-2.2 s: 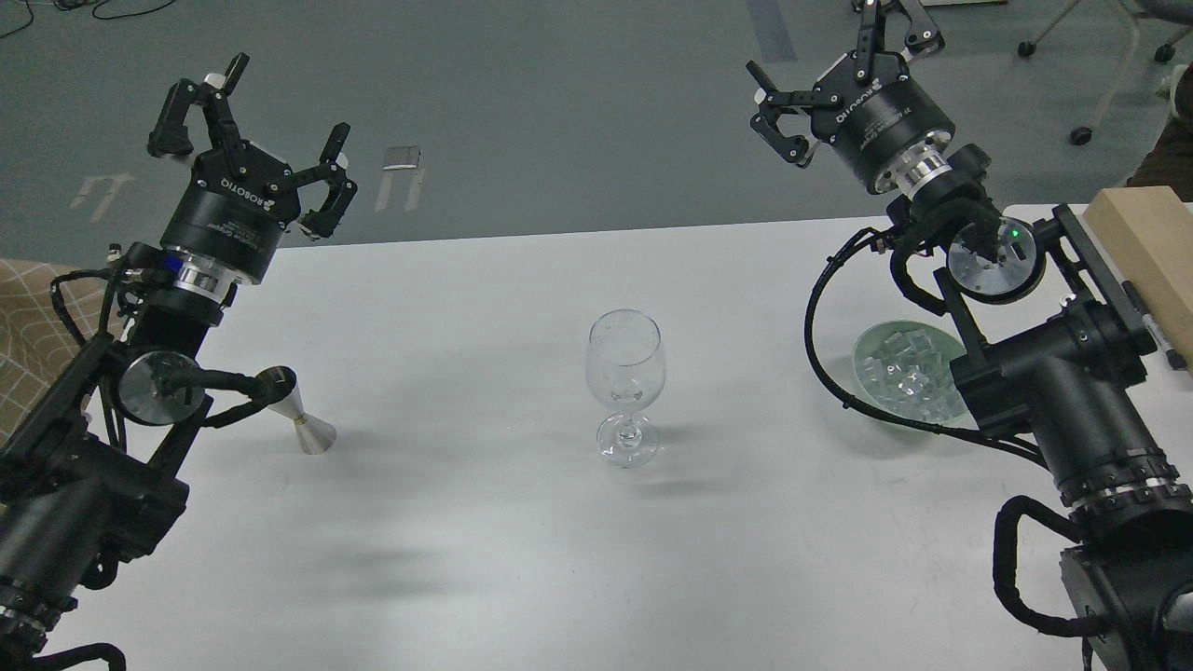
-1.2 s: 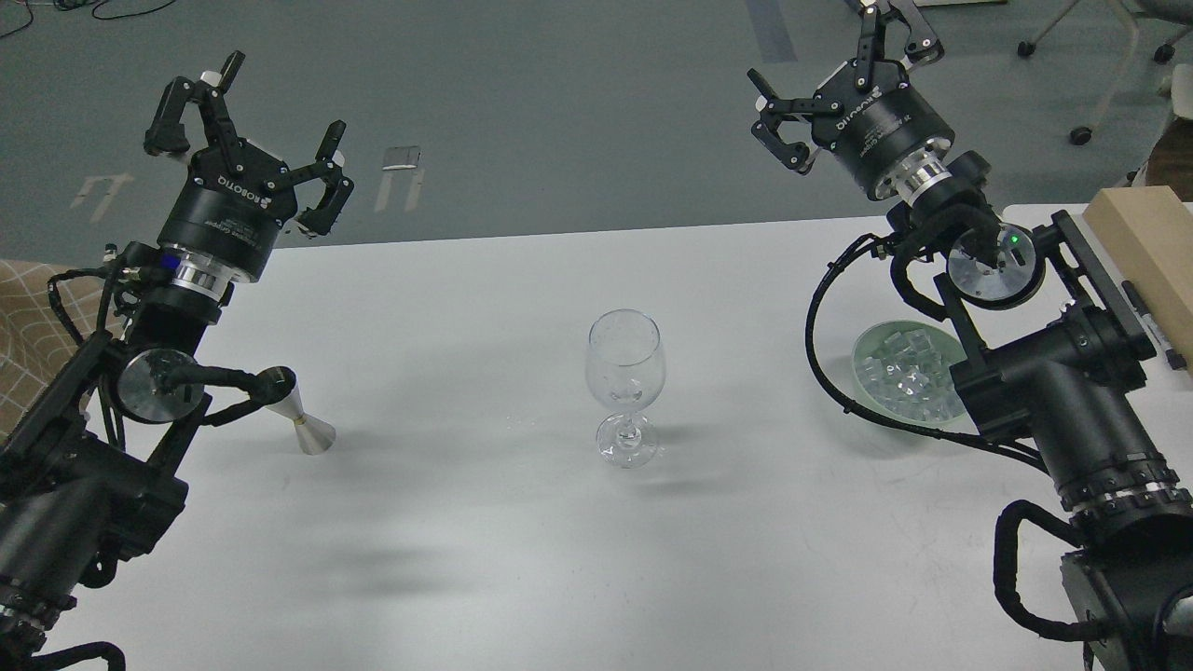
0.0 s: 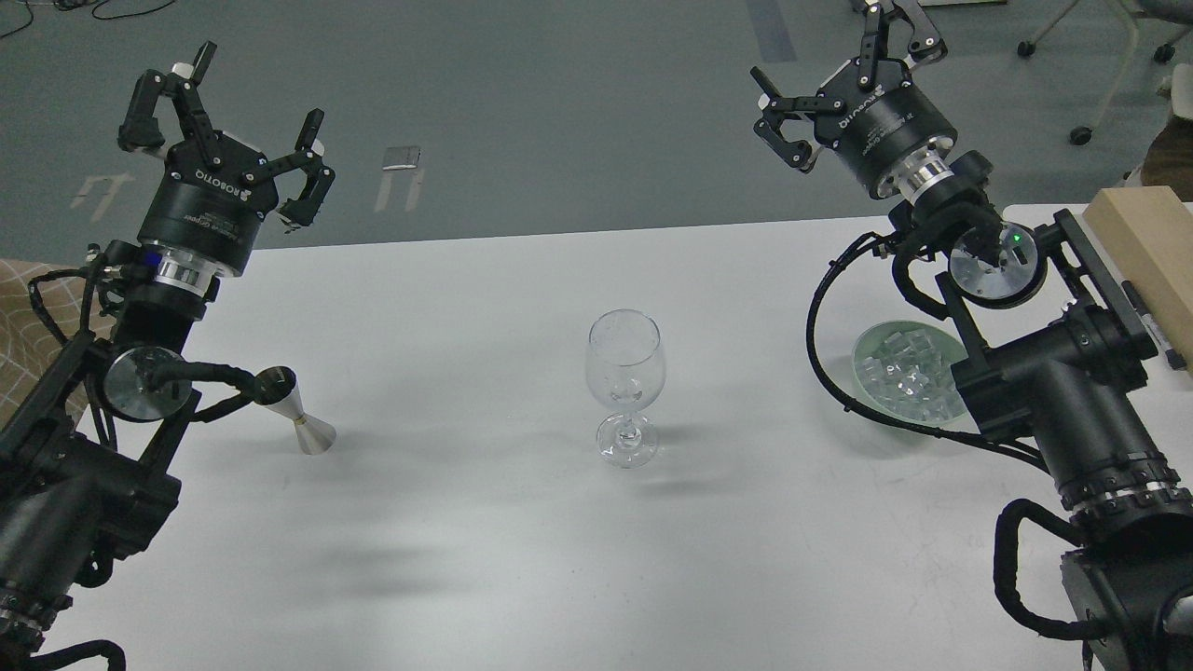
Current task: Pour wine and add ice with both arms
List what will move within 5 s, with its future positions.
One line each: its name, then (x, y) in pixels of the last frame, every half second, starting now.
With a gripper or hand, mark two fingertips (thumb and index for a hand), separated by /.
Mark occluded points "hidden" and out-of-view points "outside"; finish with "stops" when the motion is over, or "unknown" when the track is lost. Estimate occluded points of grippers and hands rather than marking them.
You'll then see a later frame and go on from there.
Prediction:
robot's left gripper: (207, 48)/(309, 109) (205, 49)/(307, 108) (206, 49)/(308, 109) (199, 56)/(300, 116) (155, 58)/(264, 123) (39, 112)/(165, 167) outside/(122, 269) outside/(118, 358) (65, 406)/(173, 433) (125, 445)/(226, 475) (151, 455)/(250, 481)
robot's right gripper: outside/(760, 68) outside/(760, 68) outside/(759, 69) outside/(760, 71) outside/(760, 76) (839, 11)/(761, 87) (839, 30)/(762, 103) (840, 42)/(764, 114) stops

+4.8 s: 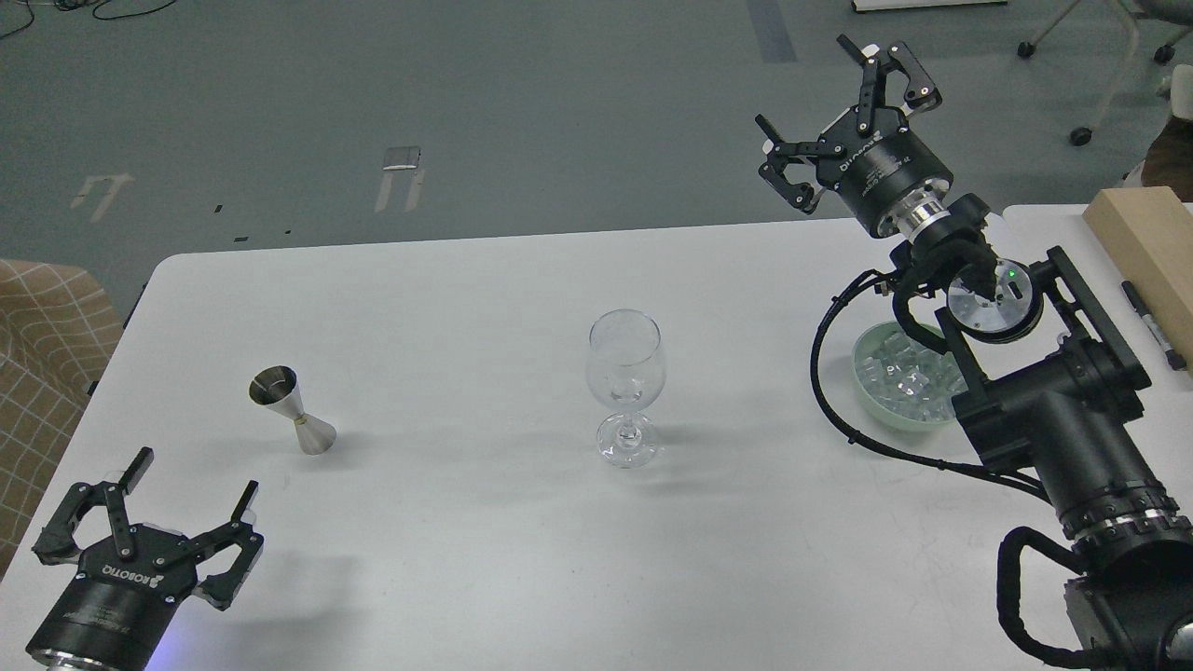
robot's left gripper: (142, 451)/(241, 481) (162, 458)/(262, 479) (177, 467)/(275, 483) (185, 454)/(281, 468) (203, 451)/(296, 459) (229, 437)/(319, 439) (239, 437)/(327, 436) (239, 431)/(326, 429) (249, 428)/(334, 427) (257, 422)/(340, 421) (257, 414)/(339, 412)

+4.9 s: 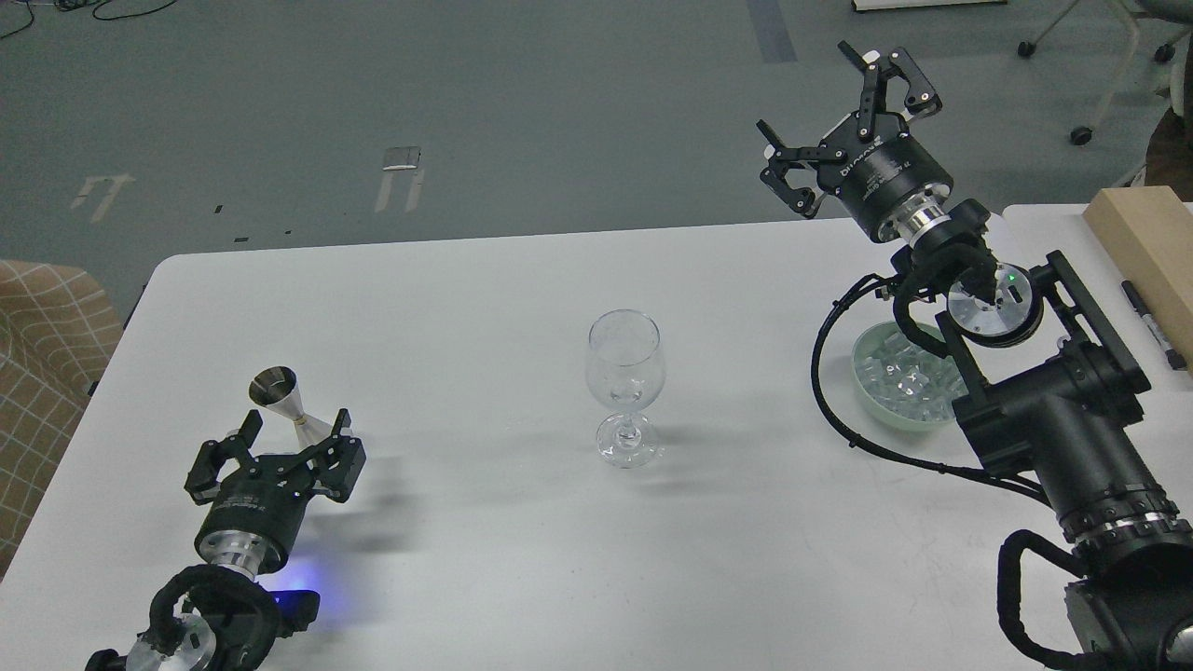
robot's left gripper: (256, 415)/(338, 413) (253, 415)/(335, 411) (249, 405)/(330, 400) (248, 398)/(330, 393) (251, 406)/(330, 401) (248, 403)/(319, 398) (249, 401)/(314, 396) (252, 392)/(311, 387) stops

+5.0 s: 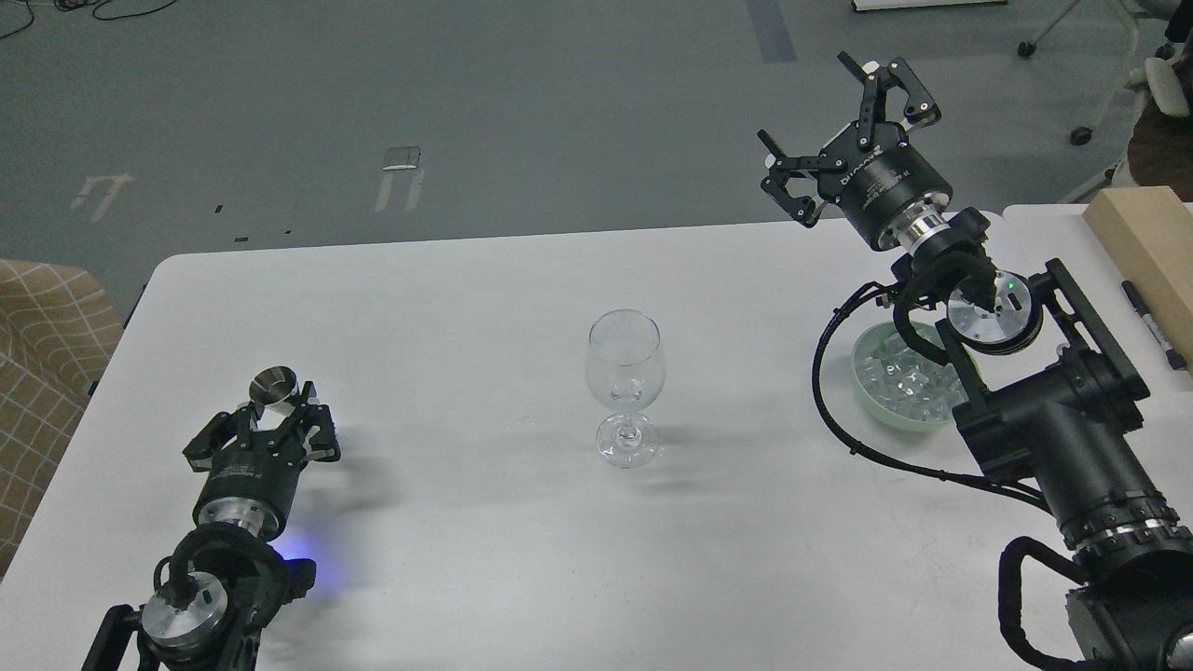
steel jigger: (295, 410) (293, 410) (287, 401) (281, 392) (271, 381) (265, 364) (262, 347) (296, 318) (329, 310) (357, 311) (368, 307)
robot's left gripper: (261, 389)/(304, 385) (267, 389)/(302, 386) (270, 387)/(297, 385) (272, 383)/(288, 381) (269, 373)/(272, 373) (263, 355)/(263, 355) (269, 340)/(269, 340) (305, 310)/(305, 310) (329, 299)/(329, 299) (368, 296)/(368, 296) (373, 293)/(373, 293)

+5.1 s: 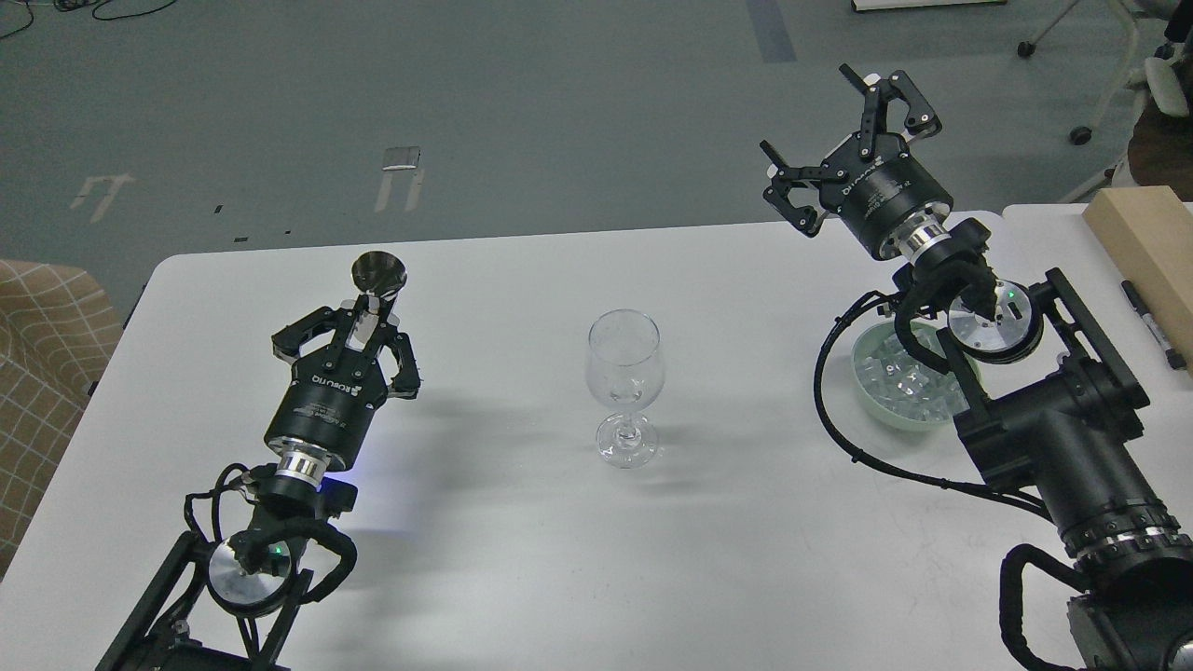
steel jigger: (369, 306) (378, 299) (408, 302) (439, 312) (455, 315) (470, 315) (489, 305) (507, 286) (525, 273) (531, 253) (539, 240)
human hand: outside outside outside (1191, 134)/(1182, 153) (1149, 134)/(1138, 154) (1120, 130)/(1110, 150) stops
robot's left gripper: (378, 289)/(378, 289) (389, 276)/(389, 276) (421, 280)/(421, 280) (455, 288)/(455, 288) (475, 291)/(475, 291) (485, 286)/(485, 286) (502, 271)/(502, 271) (510, 248)/(510, 248) (546, 248)/(546, 248) (548, 226)/(548, 226) (559, 217)/(559, 217)

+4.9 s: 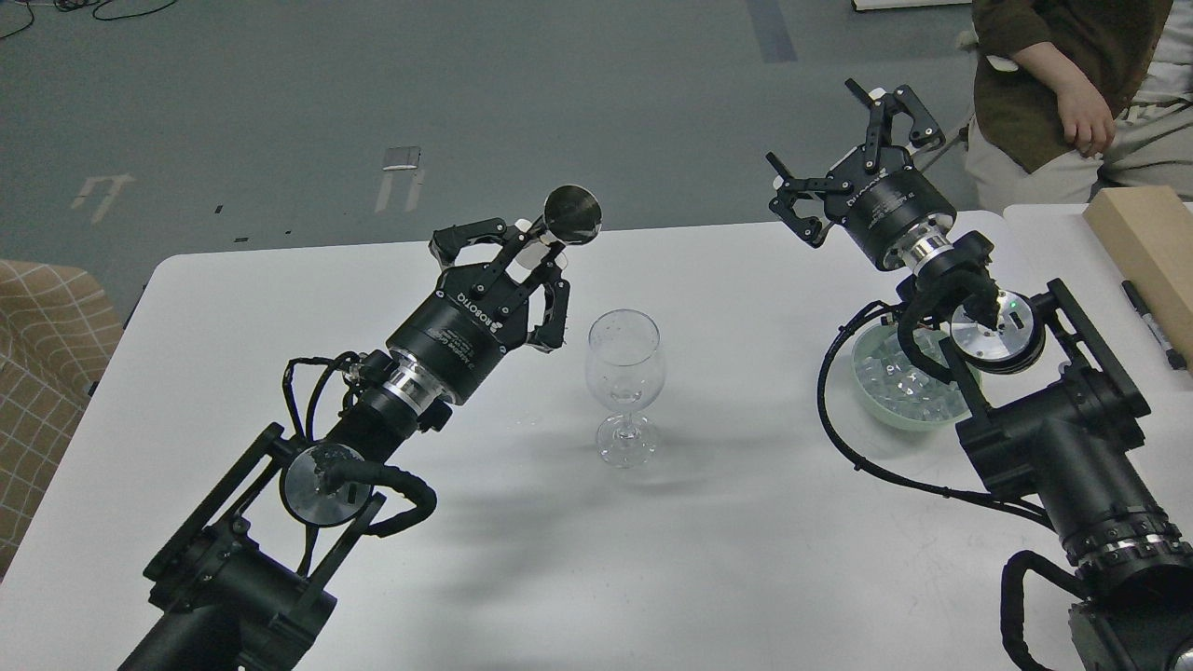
steel jigger: (539, 242) (539, 231) (536, 228) (540, 222) (559, 224) (563, 224) (566, 224) (572, 224) (576, 224) stops
robot's left gripper: (558, 218)/(558, 218) (557, 207)/(557, 207) (554, 207)/(554, 207) (557, 202)/(557, 202) (582, 207)/(582, 207) stops

